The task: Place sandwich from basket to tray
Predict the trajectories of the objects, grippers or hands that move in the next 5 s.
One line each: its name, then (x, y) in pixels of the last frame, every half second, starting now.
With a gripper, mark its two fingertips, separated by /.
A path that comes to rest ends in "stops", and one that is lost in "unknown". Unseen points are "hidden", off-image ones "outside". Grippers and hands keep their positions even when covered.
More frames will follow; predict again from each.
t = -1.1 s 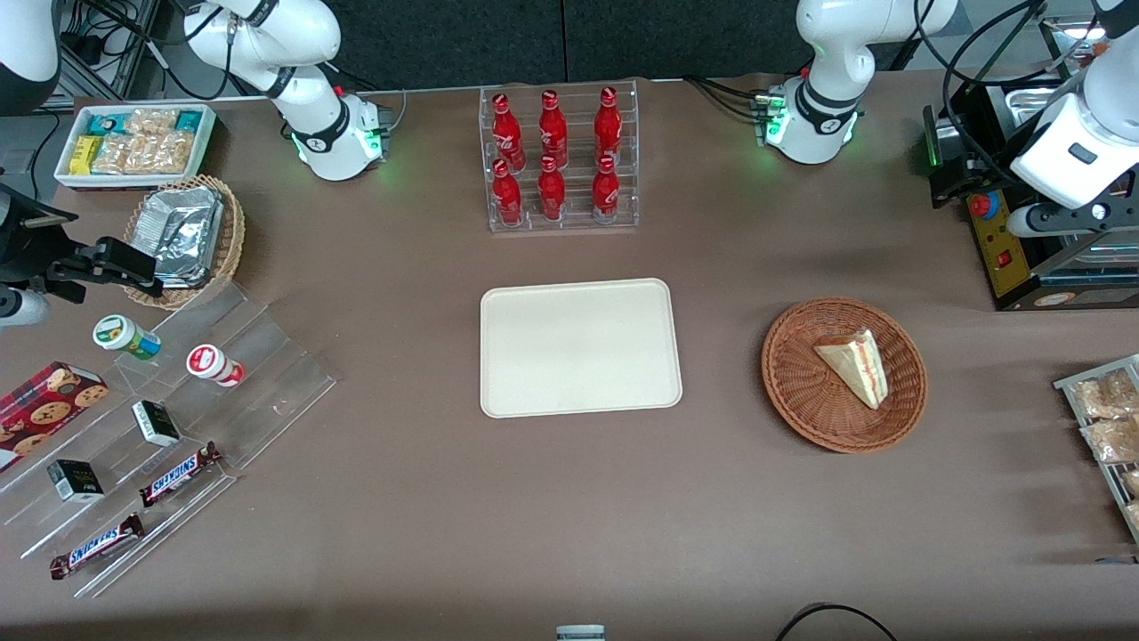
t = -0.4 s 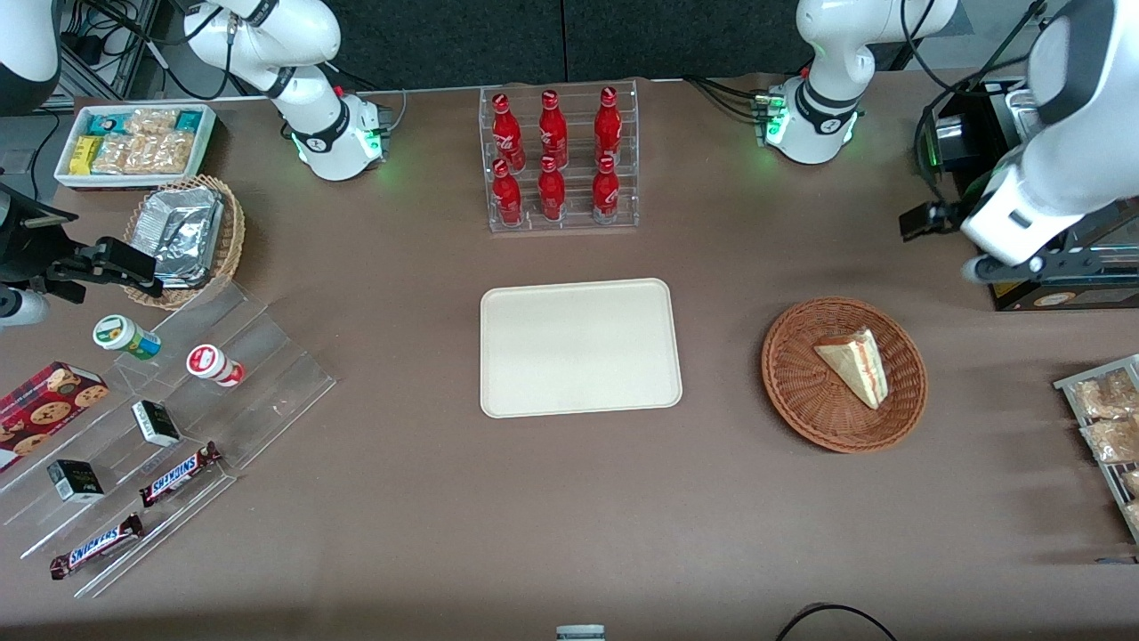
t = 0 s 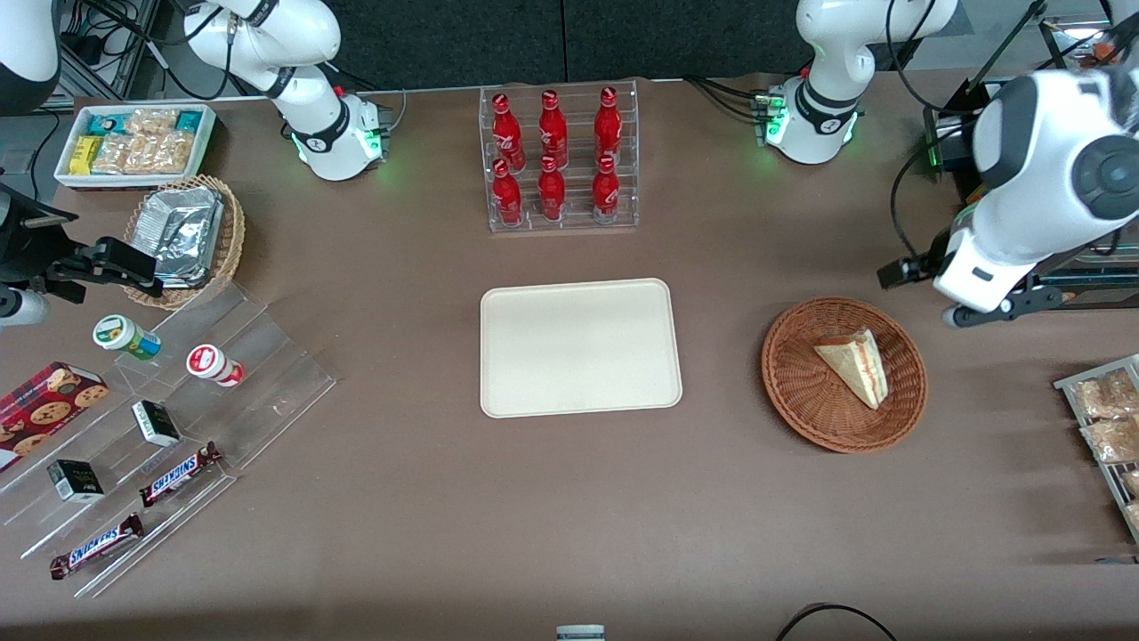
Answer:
triangular sandwich: (856, 365) (856, 365) (856, 365) (856, 365) (856, 365) (844, 361) (783, 355) (679, 344) (623, 338) (582, 333) (583, 337)
gripper: (888, 283)/(947, 269) (878, 340)/(922, 315) (860, 367)/(896, 337) (844, 367)/(878, 337) (839, 357)/(861, 338) (847, 346)/(856, 339) (782, 332)/(790, 328) (677, 311)/(686, 309) (600, 305)/(609, 304) (578, 310)/(586, 309) (581, 319)/(589, 318)

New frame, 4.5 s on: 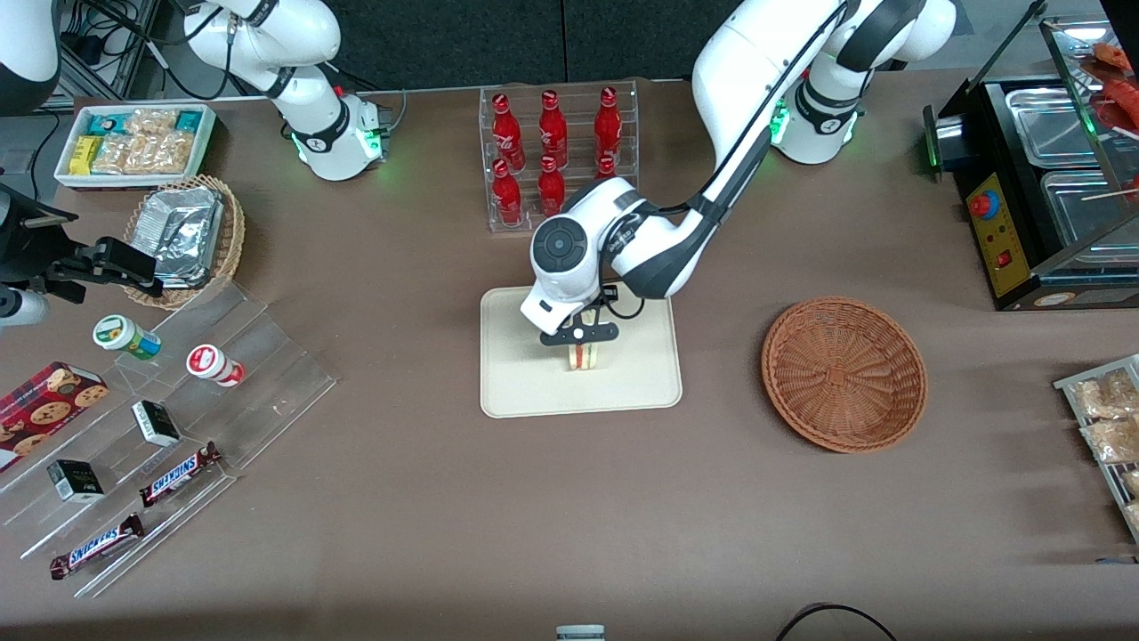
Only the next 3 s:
gripper: (579, 309)/(587, 308) (581, 318)/(589, 317) (580, 321)/(592, 320) (565, 325)/(608, 319) (566, 330)/(615, 321) (657, 363)/(710, 342) (759, 350)/(817, 330)

